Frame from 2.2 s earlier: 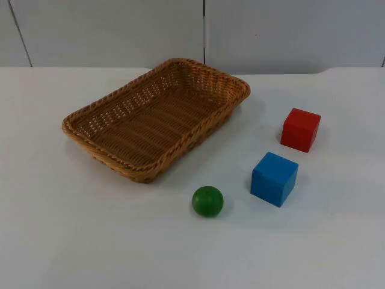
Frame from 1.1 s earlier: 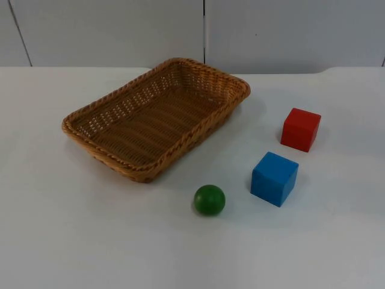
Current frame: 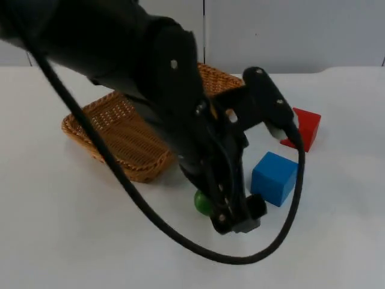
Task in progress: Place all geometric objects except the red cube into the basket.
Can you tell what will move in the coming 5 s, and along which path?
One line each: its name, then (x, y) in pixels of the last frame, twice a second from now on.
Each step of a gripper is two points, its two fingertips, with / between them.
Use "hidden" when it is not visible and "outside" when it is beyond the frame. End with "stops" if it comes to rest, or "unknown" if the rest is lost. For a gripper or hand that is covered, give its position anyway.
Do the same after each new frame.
green ball: (209, 200) hidden (209, 200) (209, 200) hidden hidden hidden (152, 114) (164, 123) (180, 129) (178, 131)
left gripper: (247, 228)/(229, 169) (220, 244)/(215, 179) (215, 230)/(208, 169) (210, 238)/(206, 181) (204, 178)/(202, 148) (181, 35)/(185, 17) (165, 83)/(170, 65) (154, 116)/(161, 96) (168, 88)/(174, 61) outside outside

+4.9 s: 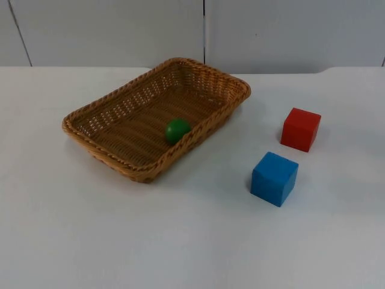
blue cube: (274, 179) (274, 179) (274, 179) (274, 179) (273, 181) (244, 52) hidden (151, 8) (174, 72) (178, 90) (179, 98)
right gripper: outside (316, 69)/(330, 51) (257, 147)/(277, 122) (252, 182)/(277, 152) (261, 191)/(281, 166) (235, 62)/(253, 40) outside (135, 12)/(161, 0) (157, 76)/(183, 63) (160, 91)/(187, 75) (165, 88)/(195, 69)

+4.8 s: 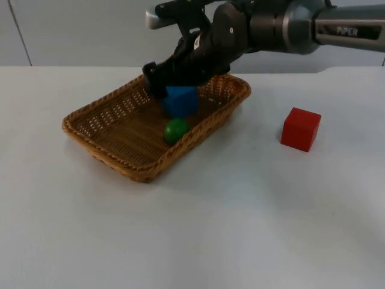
right gripper: (157, 95)/(190, 75) (178, 78)/(203, 59) (194, 66)/(214, 45) outside outside outside outside outside outside outside outside

